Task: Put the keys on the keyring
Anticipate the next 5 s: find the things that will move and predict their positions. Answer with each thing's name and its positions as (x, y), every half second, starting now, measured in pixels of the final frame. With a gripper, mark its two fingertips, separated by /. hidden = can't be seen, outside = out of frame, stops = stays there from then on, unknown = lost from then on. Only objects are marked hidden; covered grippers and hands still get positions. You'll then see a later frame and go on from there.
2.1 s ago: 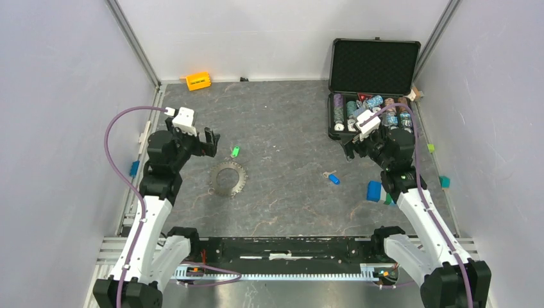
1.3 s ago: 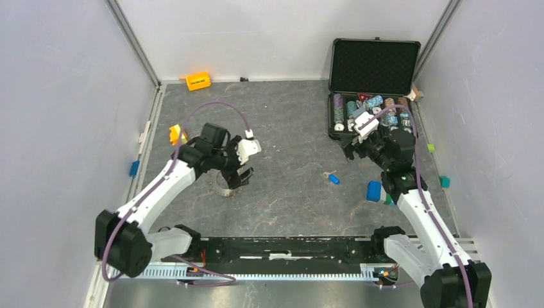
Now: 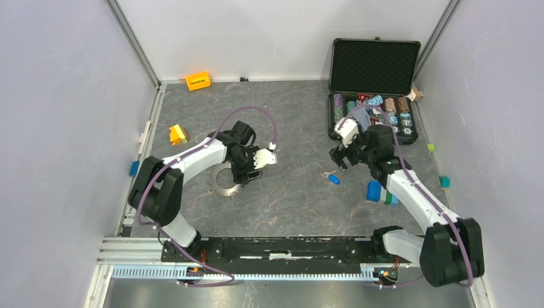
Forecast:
large metal keyring: (228, 179) (228, 179) (228, 179) (228, 179) (235, 181) (271, 175) (282, 180) (287, 182) (281, 178) (279, 175) (289, 172)
robot's left gripper: (246, 168)/(247, 183) (246, 164)/(247, 178) (247, 174)/(245, 183) (248, 176)/(247, 178) (250, 176)/(250, 176) (271, 162)/(271, 162) (281, 164)/(281, 164) (282, 167)/(282, 167) (281, 167)/(281, 167) (281, 160)/(279, 175) (276, 156)/(275, 171)
robot's right gripper: (332, 158)/(347, 140) (327, 176)/(338, 157) (327, 176)/(338, 157) (328, 177)/(339, 158) (326, 173)/(338, 154) (305, 153)/(311, 131) (291, 165)/(290, 152) (284, 171)/(283, 165) (281, 166)/(281, 165) (283, 162)/(283, 162) (282, 158)/(282, 158)

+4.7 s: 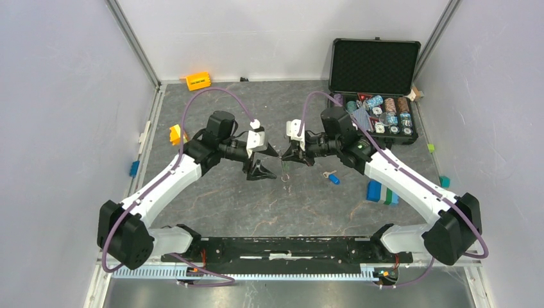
large metal keyring: (286, 173) (291, 172) (288, 175) (280, 176) (277, 177) (279, 178) stops
key with green tag: (286, 166) (289, 166) (287, 170) hidden hidden hidden (279, 177) (279, 178) hidden hidden hidden
robot's left gripper: (279, 157)/(277, 176) (274, 157)/(274, 166) (277, 160)/(277, 165) (277, 164)/(277, 165) (278, 163)/(278, 163) (281, 166)/(281, 166) stops
robot's right gripper: (282, 158)/(282, 158) (284, 158)/(284, 158) (281, 162)/(281, 162) (280, 162)/(280, 162) (280, 162)/(280, 162) (281, 164)/(281, 162) (284, 169)/(284, 159) (284, 174)/(283, 169) stops

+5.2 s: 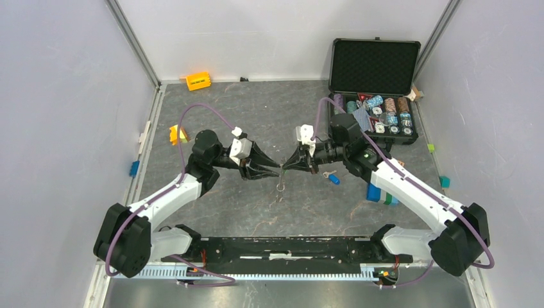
large metal keyring: (280, 180) (285, 170) (287, 174) (279, 179) stops
key with green tag: hidden (283, 164) (287, 166) (282, 172) (284, 171) (283, 171) (281, 171) (278, 170) (272, 172) (271, 172) hidden
robot's left gripper: (281, 167)/(279, 174) (279, 152)/(276, 170) (278, 159)/(277, 163) (281, 161)/(280, 166) (279, 165)/(278, 170) (280, 165)/(279, 167) (280, 164)/(280, 164) (278, 160)/(278, 160) (275, 167)/(275, 167) stops

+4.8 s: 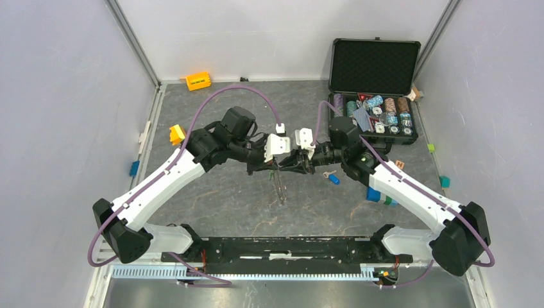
large metal keyring: (278, 181) (280, 181) (281, 180) (279, 177) (280, 178) (283, 184) (293, 191) (295, 194) (297, 198) (294, 180) (296, 179)
robot's left gripper: (278, 168)/(278, 168) (279, 169)/(279, 169) (277, 163)/(277, 168) (274, 153)/(275, 166) (278, 162)/(278, 168) (276, 174)/(275, 176) (273, 181)/(272, 184) (274, 183)/(273, 185) (275, 183)/(275, 185) (280, 169)/(279, 173) (283, 163)/(283, 168)
robot's right gripper: (279, 168)/(279, 165) (279, 168)/(279, 168) (280, 167)/(280, 167) (282, 161)/(282, 161) (283, 164)/(283, 164) (285, 174)/(285, 174) (293, 178)/(293, 178) (298, 186)/(298, 186) (295, 181)/(295, 181) (294, 169)/(294, 169) (296, 165)/(296, 165)

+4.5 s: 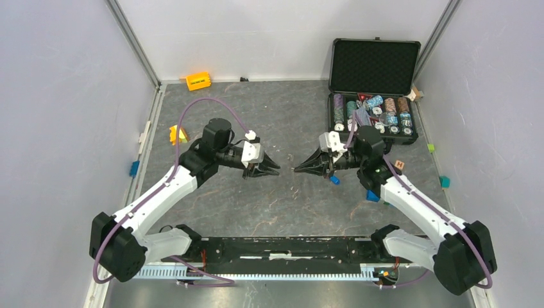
large metal keyring: (293, 179) (296, 179) (299, 179) (296, 175) (310, 151) (330, 136) (350, 133) stops
key with green tag: hidden hidden hidden (308, 184) hidden hidden (366, 141) (337, 131) hidden hidden hidden
robot's left gripper: (280, 169)/(280, 173) (283, 163)/(283, 168) (289, 161)/(289, 165) (287, 158)/(287, 166) (291, 162)/(292, 168) (304, 167)/(306, 173) (322, 166)/(324, 171) (327, 179)/(329, 183) (327, 178)/(329, 181) (330, 168)/(332, 174) (329, 166)/(331, 173)
robot's right gripper: (294, 169)/(294, 169) (297, 165)/(297, 165) (297, 166)/(297, 166) (299, 161)/(299, 161) (317, 137)/(317, 137) (338, 119)/(338, 119) (355, 113)/(355, 113) (357, 114)/(357, 114) stops

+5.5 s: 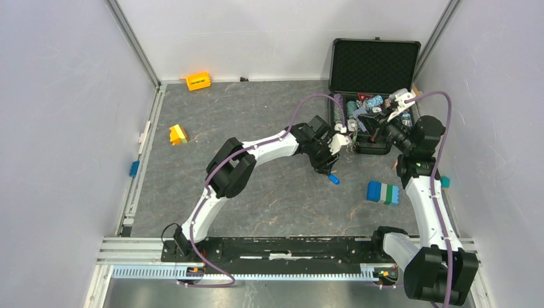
large metal keyring: (353, 134) (356, 135) (358, 135) (357, 134) (355, 134) (349, 140) (347, 142) (345, 143) (344, 145) stops
key with green tag: hidden (361, 136) hidden hidden (360, 139) (361, 145) (365, 150) (362, 155) (361, 156) (359, 155) (360, 152)
key with blue tag: (332, 178) (332, 178) (332, 178) (330, 180) (317, 182) (315, 182) (315, 182) (315, 182) (316, 183) (314, 185) (313, 186)
robot's left gripper: (328, 168)/(330, 174) (328, 170)/(330, 175) (328, 173)/(329, 174) (325, 176)/(325, 176) (308, 180)/(308, 180) (290, 183)/(291, 185) (309, 170)/(309, 180) (312, 176)/(312, 183) (312, 177)/(312, 182) (310, 180)/(310, 184) (309, 180)/(308, 187)
robot's right gripper: (360, 115)/(360, 115) (362, 115)/(362, 115) (365, 114)/(365, 114) (365, 114)/(365, 114) (364, 115)/(364, 115) (359, 122)/(359, 122) (357, 126)/(357, 126) (356, 128)/(356, 128) stops

